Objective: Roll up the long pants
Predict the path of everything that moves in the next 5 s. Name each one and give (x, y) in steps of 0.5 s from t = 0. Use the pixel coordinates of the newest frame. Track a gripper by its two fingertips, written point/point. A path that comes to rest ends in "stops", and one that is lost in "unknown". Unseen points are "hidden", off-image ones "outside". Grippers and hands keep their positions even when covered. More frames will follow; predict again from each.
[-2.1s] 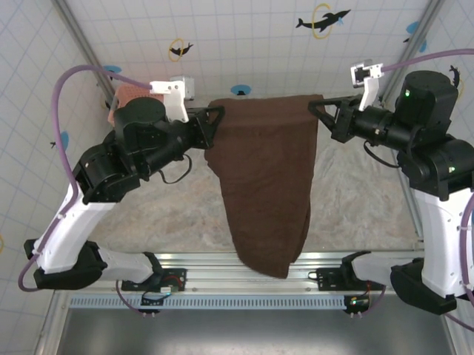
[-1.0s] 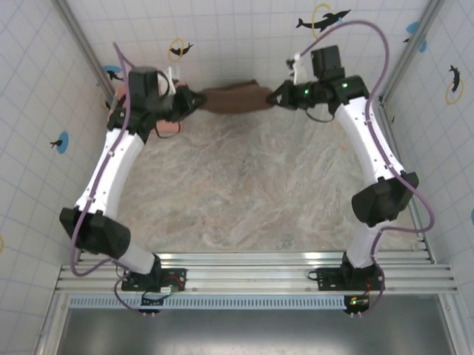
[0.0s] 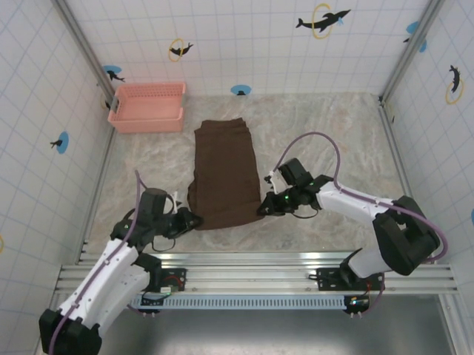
brown long pants: (225, 177) (233, 181) (241, 185) (241, 186) (239, 175) (235, 167) (233, 161) stops
robot's left gripper: (198, 221)/(200, 220) (171, 244)/(191, 229) (187, 201)/(205, 185) (208, 147)/(225, 133) (215, 139)/(232, 126) (217, 121)/(233, 108) (202, 179)/(212, 162) (188, 217)/(195, 196) (198, 219)/(205, 199) (200, 210)/(202, 192) (210, 197)/(210, 196)
robot's right gripper: (261, 213)/(262, 213) (281, 225)/(296, 223) (282, 190)/(304, 184) (285, 186)/(306, 181) (283, 183)/(310, 178) (279, 178)/(305, 170) (262, 181)/(283, 161) (274, 189)/(296, 169) (277, 193)/(300, 174) (280, 196)/(303, 178) (284, 196)/(308, 178)

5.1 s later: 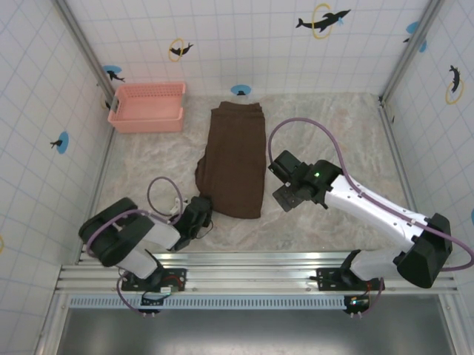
robot's left gripper: (209, 199)/(209, 198) (207, 204)/(207, 203) (203, 200)/(203, 198) (203, 202)/(203, 201) (202, 199)/(203, 198) (202, 199)/(203, 198) (202, 199)/(203, 198) (193, 205)/(202, 195) (174, 197)/(193, 178) (176, 204)/(192, 185) (177, 202)/(190, 182)
robot's right gripper: (284, 197)/(308, 179) (274, 202)/(293, 179) (267, 206)/(278, 180) (249, 221)/(251, 195) (244, 226)/(243, 202) (239, 220)/(238, 200) (241, 206)/(241, 194) (239, 204)/(239, 203) (239, 197)/(239, 196) (231, 202)/(231, 201) (227, 201)/(228, 200)

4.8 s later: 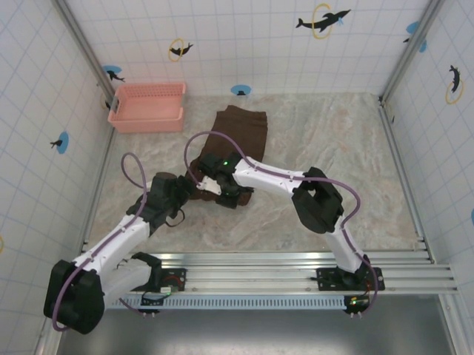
robot's left gripper: (178, 201)/(192, 182) (175, 207)/(188, 186) (174, 209)/(187, 189) (172, 204)/(186, 183) (178, 201)/(189, 181) (187, 189)/(194, 174) (196, 184)/(196, 182) (196, 176)/(197, 174) (196, 191)/(198, 190) (199, 188)/(201, 186) (199, 188)/(201, 187)
robot's right gripper: (230, 202)/(231, 201) (223, 201)/(224, 200) (223, 203)/(224, 201) (220, 201)/(221, 200) (221, 201)/(221, 200) (223, 203)/(224, 202) (220, 217)/(226, 205) (221, 211)/(233, 184) (219, 217)/(227, 192) (219, 211)/(225, 192) (228, 200)/(234, 186)

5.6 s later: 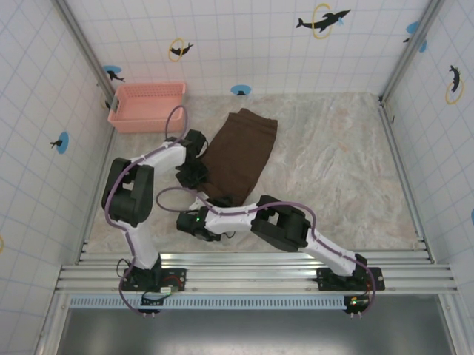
brown long pants: (237, 158) (236, 157) (234, 155) (232, 154) (232, 154) (231, 155) (231, 156) (230, 156) stops
robot's left gripper: (196, 188)/(201, 185) (170, 169)/(191, 155) (176, 181)/(192, 167) (185, 184)/(195, 168) (184, 177)/(192, 161) (189, 171)/(193, 160) (192, 171)/(193, 169) (186, 173)/(187, 171) (190, 178)/(192, 176) stops
robot's right gripper: (229, 199)/(230, 197) (228, 199)/(230, 196) (225, 196)/(227, 194) (220, 196)/(222, 193) (216, 197)/(218, 194) (215, 198)/(217, 195) (212, 207)/(223, 192) (213, 214)/(223, 190) (212, 205)/(218, 184) (221, 195)/(224, 178) (224, 186)/(224, 184)

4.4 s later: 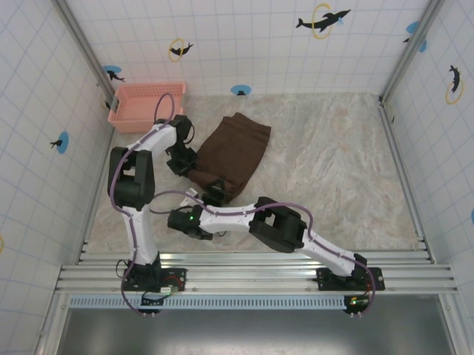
brown long pants: (230, 157) (227, 157) (227, 157) (225, 153) (224, 152) (224, 152) (224, 152) (225, 152) (222, 152) (220, 160) (221, 161)
robot's left gripper: (189, 177)/(192, 176) (187, 179)/(189, 177) (179, 186)/(191, 178) (169, 177)/(185, 165) (184, 188)/(193, 174) (188, 176)/(193, 163) (193, 171)/(197, 158) (196, 165)/(198, 160) (196, 169)/(196, 168) (186, 175)/(188, 173) (188, 180)/(190, 178)
robot's right gripper: (219, 197)/(223, 179) (224, 186)/(225, 183) (224, 194)/(225, 191) (224, 190)/(226, 188) (223, 190)/(226, 188) (222, 190)/(224, 188) (221, 190)/(223, 188) (219, 190)/(221, 187) (213, 198)/(222, 186) (221, 206)/(233, 183) (202, 202)/(212, 178)

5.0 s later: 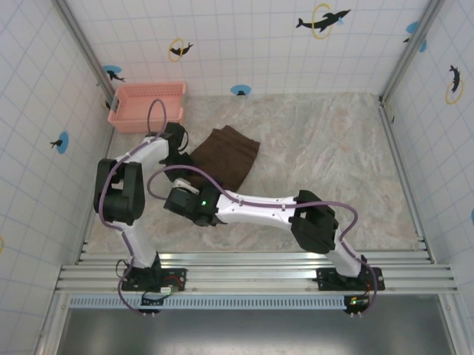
robot's left gripper: (188, 180)/(190, 178) (188, 180)/(190, 179) (188, 179)/(190, 178) (189, 179)/(191, 178) (167, 177)/(188, 163) (177, 176)/(190, 161) (188, 174)/(196, 159) (185, 177)/(197, 162) (184, 179)/(197, 164) (193, 170)/(195, 165) (194, 166)/(196, 163)
robot's right gripper: (202, 202)/(212, 177) (209, 204)/(215, 182) (214, 198)/(217, 181) (216, 194)/(216, 191) (220, 195)/(222, 191) (218, 192)/(220, 189) (213, 194)/(216, 190) (213, 194)/(215, 190) (212, 194)/(215, 191) (210, 194)/(212, 191) (208, 194)/(211, 190)

